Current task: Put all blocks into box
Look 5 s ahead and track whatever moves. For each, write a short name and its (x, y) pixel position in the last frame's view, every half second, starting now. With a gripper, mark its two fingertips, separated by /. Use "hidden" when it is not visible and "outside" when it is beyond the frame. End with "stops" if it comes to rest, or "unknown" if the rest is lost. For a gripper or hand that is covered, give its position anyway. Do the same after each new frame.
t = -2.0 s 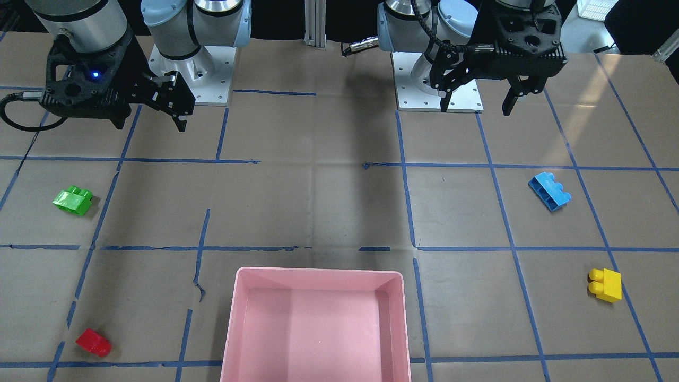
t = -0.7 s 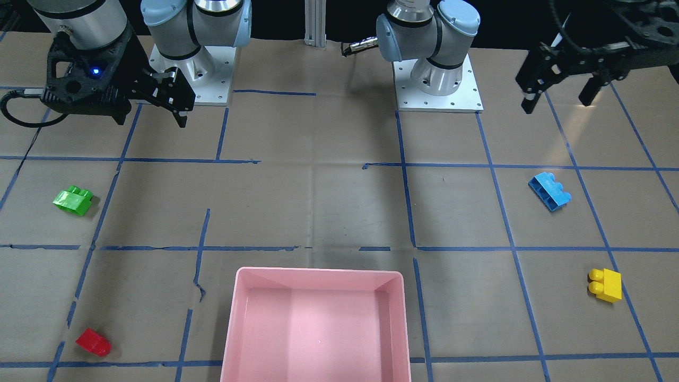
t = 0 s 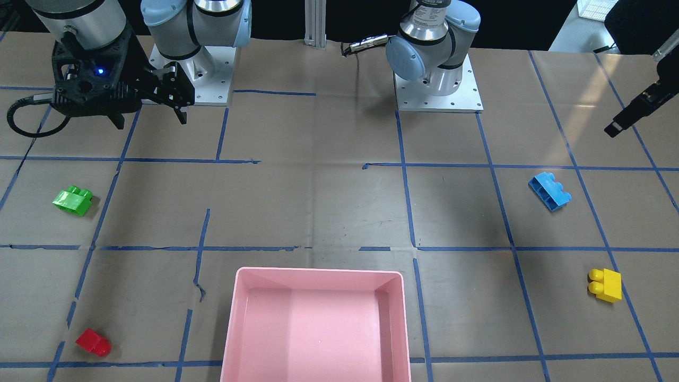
blue block: (550, 191) (550, 191) (550, 190) (550, 188) (550, 186) (547, 196) (538, 217) (509, 248) (447, 286) (417, 308) (386, 330)
robot's left gripper: (631, 117)/(605, 137) (600, 149)/(578, 167) (574, 180)/(553, 196) (565, 192)/(545, 207) (556, 193)/(543, 203) (563, 203)/(561, 204) (555, 224)/(553, 224) (530, 259)/(528, 259) (454, 300)/(451, 300) (383, 323)/(380, 323) (382, 330)/(358, 326)
robot's right gripper: (184, 122)/(128, 129) (147, 123)/(93, 147) (60, 121)/(15, 160) (8, 117)/outside (34, 136)/(2, 171) (71, 160)/(43, 190) (77, 180)/(50, 209) (83, 187)/(57, 216) (87, 188)/(63, 217) (87, 189)/(65, 217) (84, 196)/(69, 215)

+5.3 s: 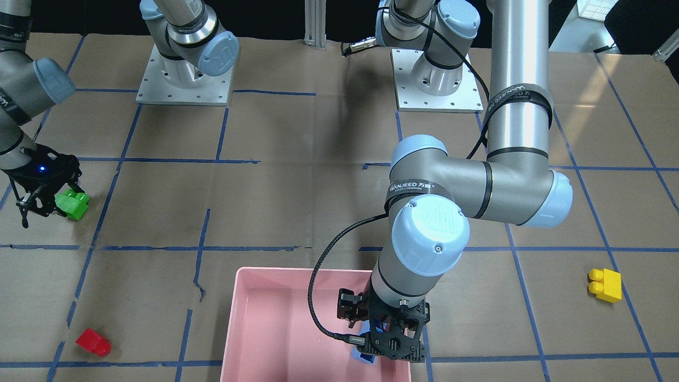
green block: (71, 204) (71, 213) (70, 222) (70, 232) (135, 259) (203, 287) (271, 314) (279, 317) stops
yellow block: (605, 284) (605, 284) (605, 284) (605, 284) (607, 286) (609, 287) (611, 288) (598, 298) (562, 306) (438, 311) (331, 314)
robot's left gripper: (404, 325)/(360, 319) (523, 285)/(474, 290) (610, 265)/(566, 262) (647, 283)/(604, 269) (635, 291)/(596, 274) (622, 291)/(585, 274) (617, 290)/(592, 279) (619, 296)/(592, 284) (578, 312)/(545, 300) (452, 319)/(419, 314) (349, 324)/(319, 318)
robot's right gripper: (82, 196)/(66, 216) (48, 200)/(27, 221) (34, 204)/(4, 227) (102, 224)/(69, 246) (215, 248)/(183, 270) (298, 275)/(272, 295) (309, 286)/(277, 311) (269, 297)/(225, 328) (161, 309)/(112, 345) (104, 304)/(61, 344) (106, 313)/(71, 354)

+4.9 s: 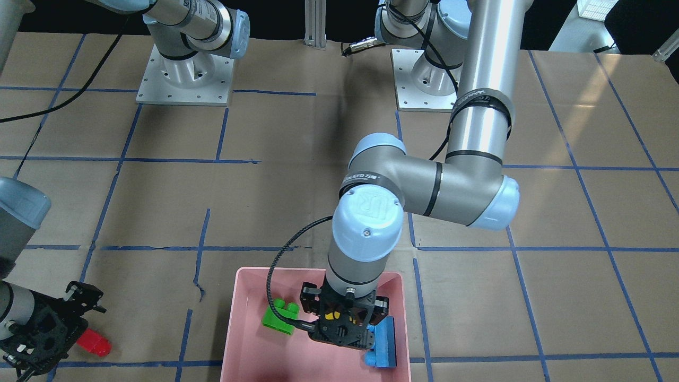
yellow block: (333, 314) (323, 311) (315, 309) stops
red block: (93, 343) (93, 343) (94, 343) (97, 343) (101, 341) (152, 331) (238, 313) (287, 302) (305, 295) (319, 290) (319, 290)
robot's left gripper: (359, 323)/(328, 318) (335, 324)/(299, 314) (381, 292)/(331, 282) (445, 208)/(393, 204) (467, 173)/(417, 172) (472, 171)/(422, 170) (474, 169)/(424, 169) (476, 157)/(426, 157) (485, 158)/(436, 159) stops
robot's right gripper: (105, 310)/(70, 351) (110, 321)/(77, 361) (112, 325)/(88, 356) (106, 337)/(94, 352) (94, 342)/(79, 360) (173, 316)/(156, 332) (282, 298)/(269, 312) (316, 298)/(299, 316) (292, 282)/(254, 315) (208, 240)/(154, 258) (173, 174)/(116, 173)

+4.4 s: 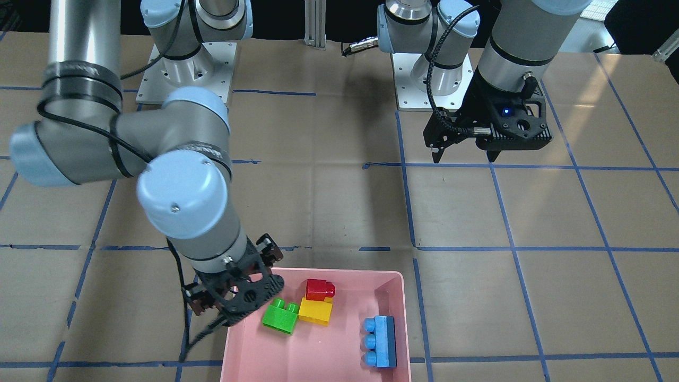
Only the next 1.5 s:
robot's right gripper: (225, 250)/(173, 272) (173, 188)/(116, 189) (181, 131)/(129, 122) (184, 127)/(132, 118)

